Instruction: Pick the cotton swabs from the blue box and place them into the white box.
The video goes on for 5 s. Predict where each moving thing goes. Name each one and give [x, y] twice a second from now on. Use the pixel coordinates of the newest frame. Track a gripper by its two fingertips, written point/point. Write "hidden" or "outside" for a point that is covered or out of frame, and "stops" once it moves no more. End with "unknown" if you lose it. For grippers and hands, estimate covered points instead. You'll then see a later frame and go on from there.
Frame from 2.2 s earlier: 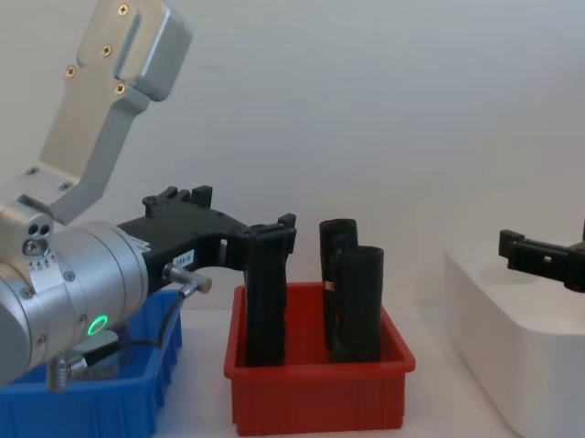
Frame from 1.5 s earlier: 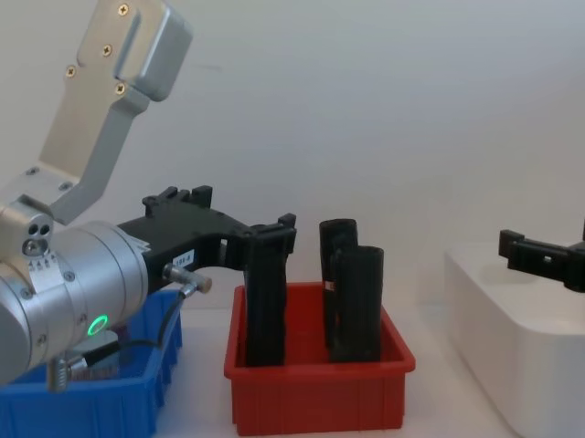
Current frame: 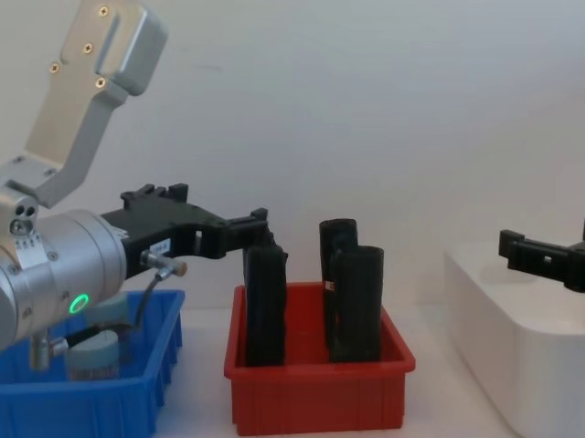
cotton swab jar with light blue lid: [93, 372] [93, 372] [93, 372] [93, 372] [93, 372] [93, 372] [96, 371] [98, 370] [108, 337] [126, 274] [157, 244]
left gripper: [261, 224]/[179, 197] [210, 238]/[134, 219] [161, 266]/[87, 253] [135, 296]/[63, 285] [115, 326]/[44, 316] [117, 339]/[49, 329] [119, 340]/[61, 332] [120, 341]/[73, 334] [129, 305]/[83, 297] [148, 241]/[102, 233] [178, 204]/[132, 198]

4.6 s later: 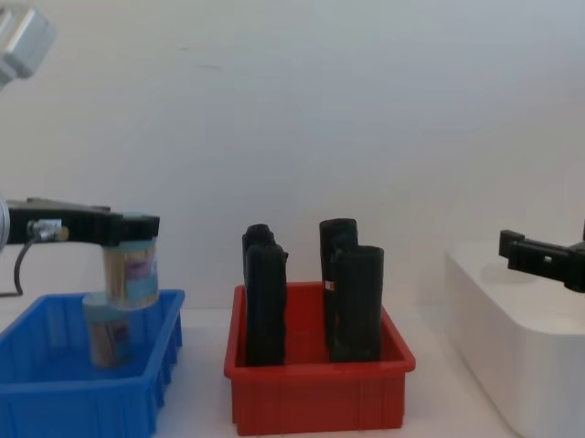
cotton swab jar with light blue lid: [130, 261] [164, 239] [202, 225] [220, 224] [224, 224] [228, 224] [228, 225] [229, 225] [229, 225] [229, 226] [266, 216]
left gripper: [152, 227]/[106, 219] [185, 199]/[138, 192] [223, 179]/[174, 172] [242, 176]/[192, 169] [246, 176]/[196, 168] [250, 175]/[199, 168] [250, 175]/[199, 168] [250, 175]/[199, 168] [250, 175]/[199, 168] [250, 175]/[199, 168] [253, 176]/[194, 166]
right gripper: [506, 245]/[583, 230] [506, 245]/[583, 230] [506, 245]/[583, 230] [502, 245]/[583, 229] [419, 257]/[502, 233] [333, 268]/[415, 236] [251, 268]/[330, 233] [228, 256]/[298, 226] [204, 244]/[266, 218] [198, 245]/[259, 225] [237, 236]/[294, 218]

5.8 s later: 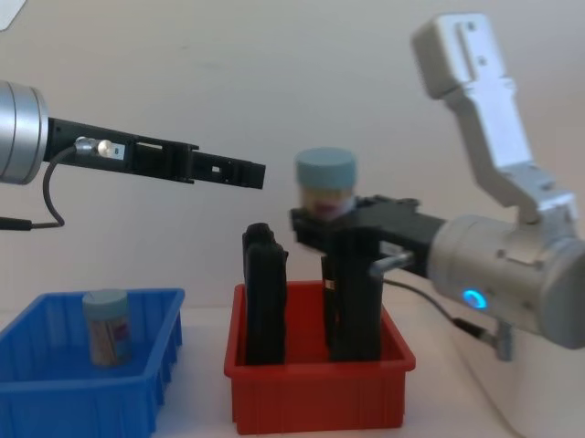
cotton swab jar with light blue lid: [326, 201] [471, 202] [558, 203] hidden [583, 323] stops
left gripper: [258, 176]/[185, 163] [258, 176]/[185, 163] [258, 176]/[185, 163] [258, 176]/[185, 163] [258, 176]/[185, 163] [259, 180]/[186, 166] [264, 198]/[193, 181] [275, 217]/[199, 193] [285, 229]/[202, 200] stops
right gripper: [298, 222]/[351, 206] [438, 219]/[497, 206] [547, 230]/[583, 219] [583, 249]/[583, 237] outside outside [568, 243]/[583, 230] [533, 245]/[583, 230] [506, 245]/[583, 231] stops

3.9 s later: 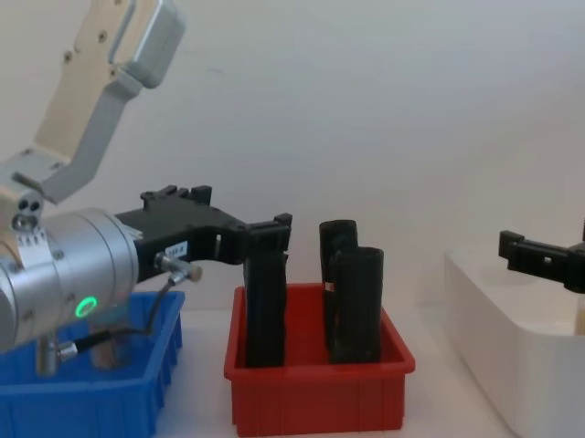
right gripper: [506, 245]/[583, 231] [506, 245]/[583, 230] [506, 245]/[583, 230] [503, 247]/[583, 232] [485, 268]/[566, 247] [441, 278]/[515, 255] [380, 282]/[447, 255] [358, 285]/[427, 258] [355, 284]/[421, 259] [344, 279]/[408, 256] [336, 277]/[398, 256]

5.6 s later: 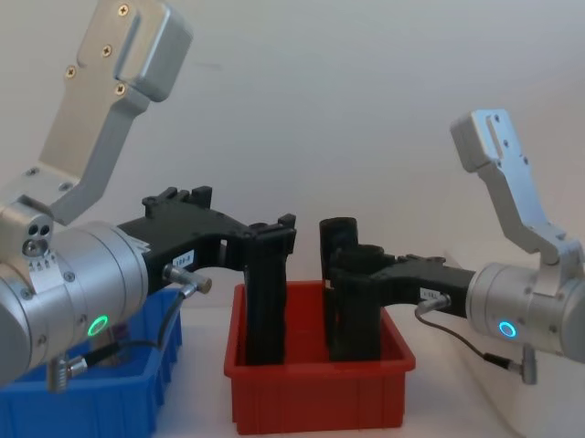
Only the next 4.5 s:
black roll of bags: [356, 321] [356, 318] [367, 275] [410, 203] [468, 165] [539, 177] [575, 222] [566, 261] [558, 301] [551, 333]
right gripper: [336, 280]/[387, 265] [340, 276]/[384, 263] [352, 229]/[398, 218] [406, 158]/[451, 149] [469, 117]/[514, 109] [539, 128]/[580, 122] [572, 170]/[583, 164] [567, 177]/[583, 169] [562, 183]/[583, 175] [558, 189]/[583, 179]

